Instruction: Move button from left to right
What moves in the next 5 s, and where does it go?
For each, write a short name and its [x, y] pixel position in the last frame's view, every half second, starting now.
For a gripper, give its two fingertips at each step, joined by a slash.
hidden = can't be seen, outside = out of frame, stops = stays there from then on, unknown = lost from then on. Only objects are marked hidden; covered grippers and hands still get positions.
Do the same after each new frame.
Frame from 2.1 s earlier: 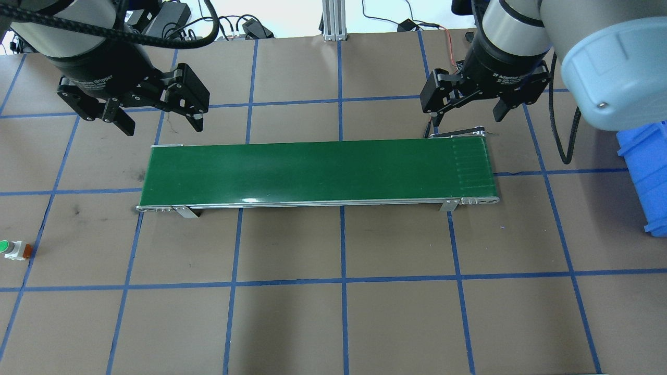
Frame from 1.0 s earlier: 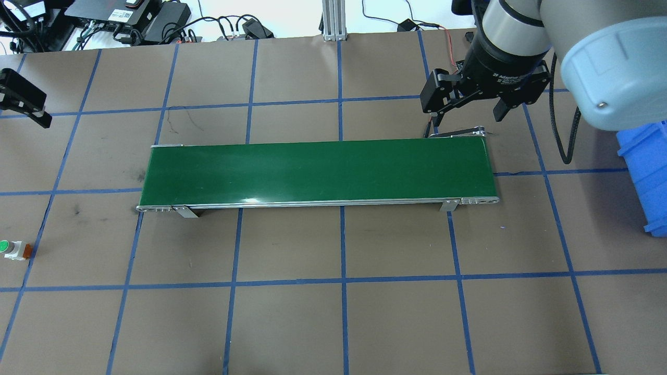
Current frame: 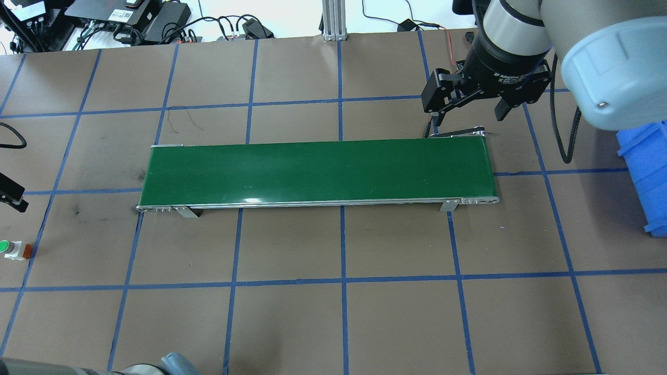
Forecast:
green-capped push button: [16, 250] [16, 250] [16, 250] [16, 250] [16, 250] [13, 250] [13, 234] [45, 193] [96, 167] [129, 165] [145, 164]
left gripper: [0, 213]/[23, 210] [0, 229]/[16, 227] [0, 240]/[20, 238] [0, 251]/[30, 250] [0, 255]/[29, 254] [1, 254]/[23, 253] [1, 239]/[23, 238] [31, 197]/[55, 197] [83, 170]/[106, 171] [117, 167]/[139, 168] [133, 166]/[154, 167]

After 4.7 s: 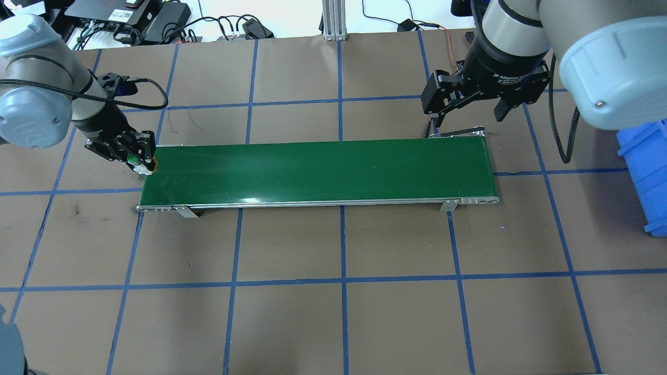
green-capped push button: [142, 165] [147, 163] [164, 163] [187, 163] [212, 161] [235, 160] [252, 160] [276, 159] [297, 159] [321, 158] [342, 157]
left gripper: [130, 167]/[151, 168] [135, 165]/[156, 166] [141, 162]/[171, 162] [139, 160]/[181, 159] [123, 159]/[174, 158] [107, 156]/[163, 156] [98, 156]/[156, 156] stops
right gripper: [437, 125]/[499, 120] [437, 125]/[499, 120] [437, 126]/[499, 120] [436, 126]/[498, 121] [431, 128]/[491, 123] [422, 133]/[475, 129] [416, 137]/[466, 133] [408, 138]/[456, 135] [409, 141]/[456, 139] [406, 141]/[452, 141] [402, 139]/[448, 141]

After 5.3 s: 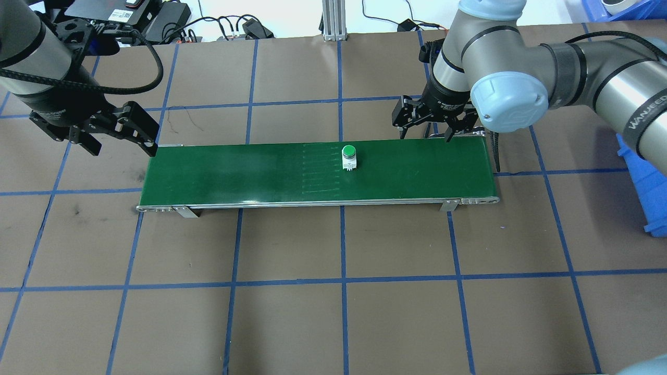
green-capped push button: [349, 157] [379, 156] [403, 155] [428, 155] [447, 155] [510, 139] [579, 121] hidden hidden hidden hidden
right gripper: [401, 139]/[447, 141] [392, 133]/[436, 139] [387, 138]/[431, 145] [402, 155]/[442, 157] [431, 161]/[459, 159] [500, 144]/[522, 141] [568, 126]/[592, 122] outside outside outside outside

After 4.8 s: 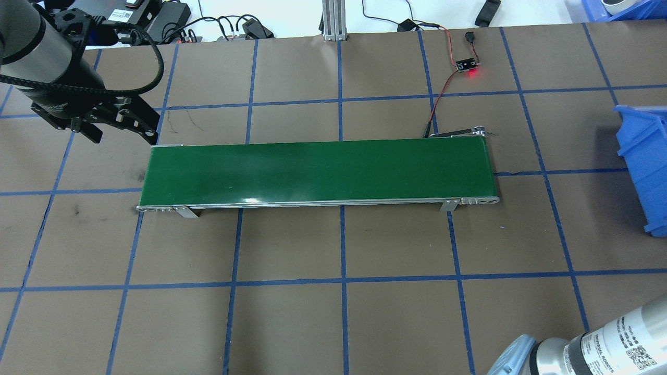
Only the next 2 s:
right gripper: outside outside outside [615, 136]/[656, 128] [505, 131]/[560, 123]

